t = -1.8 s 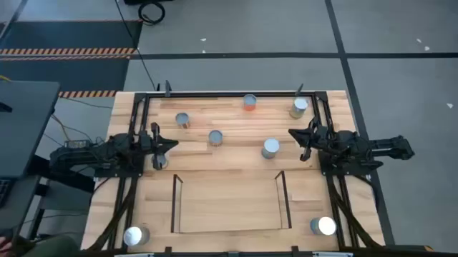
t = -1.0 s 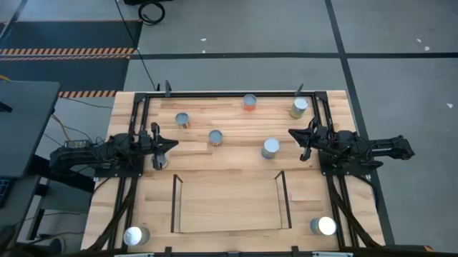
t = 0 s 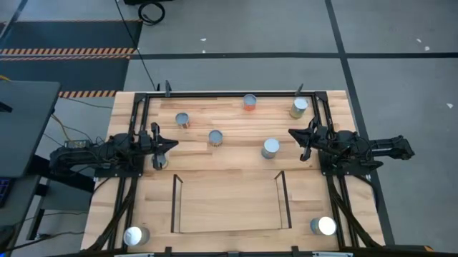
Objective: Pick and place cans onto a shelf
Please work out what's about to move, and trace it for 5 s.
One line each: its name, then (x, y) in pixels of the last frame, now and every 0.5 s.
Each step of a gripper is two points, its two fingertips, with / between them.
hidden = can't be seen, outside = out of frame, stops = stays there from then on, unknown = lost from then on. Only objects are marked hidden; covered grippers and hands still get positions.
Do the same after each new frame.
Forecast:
robot's right gripper: (288, 130)/(288, 129) (288, 130)/(288, 129) (288, 129)/(289, 129) (290, 125)/(291, 125) (275, 136)/(276, 132) (271, 141)/(274, 125) (269, 151)/(271, 133) (270, 151)/(271, 134) (270, 154)/(271, 137) (269, 154)/(270, 139) (263, 158)/(264, 143)

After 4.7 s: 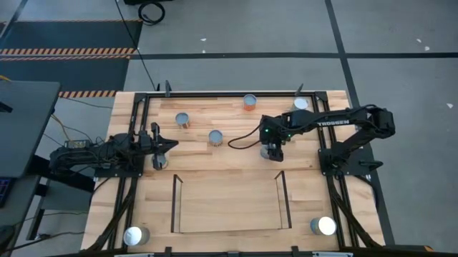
tall can with light blue label: (269, 148) hidden hidden hidden hidden (267, 185) stops
robot's right gripper: (268, 153)/(269, 140) (261, 173)/(261, 157) (264, 194)/(265, 178) (266, 192)/(267, 173) (269, 188)/(270, 168) (310, 217)/(308, 195) (324, 232)/(329, 210) (326, 233)/(330, 211) (327, 235)/(327, 213) stops

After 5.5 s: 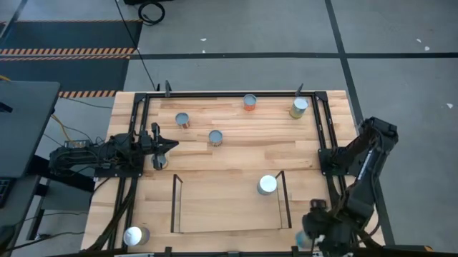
tall can with colorful label: (311, 238) (273, 230) hidden hidden hidden hidden (270, 211) stops
robot's right gripper: (315, 248)/(310, 228) (283, 236)/(273, 215) (273, 208)/(268, 190) (275, 217)/(269, 199) (273, 220)/(267, 201) (275, 217)/(269, 196) (274, 204)/(271, 183) (272, 206)/(269, 186) (273, 205)/(271, 184) (275, 213)/(271, 192) (274, 199)/(271, 178)

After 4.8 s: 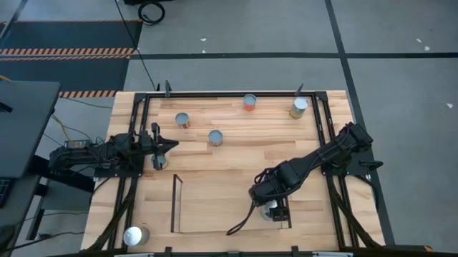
tall can with yellow-green label: (298, 108) (298, 108) (298, 108) (298, 108) (294, 107) (293, 107) (290, 107) (285, 111) (255, 130) (242, 183) (247, 186)
robot's right gripper: (275, 211)/(271, 191) (279, 148)/(285, 129) (298, 105)/(316, 99) (292, 99)/(309, 99) (292, 101)/(308, 101) (287, 102)/(303, 101) (285, 102)/(301, 101) (279, 107)/(292, 105) (250, 133)/(257, 120) (241, 196)/(235, 179) (247, 196)/(240, 181)

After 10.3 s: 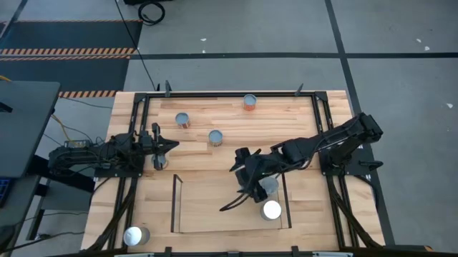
robot's left gripper: (179, 142)/(179, 143) (178, 140)/(178, 141) (178, 150)/(178, 150) (164, 179)/(164, 179) (134, 214)/(136, 216) (136, 212)/(142, 227) (127, 225)/(136, 241) (128, 229)/(137, 245) (128, 228)/(137, 244) stops
robot's right gripper: (237, 191)/(230, 172) (244, 197)/(236, 176) (241, 185)/(236, 165) (247, 176)/(244, 155) (244, 173)/(243, 153) (244, 173)/(243, 153) stops

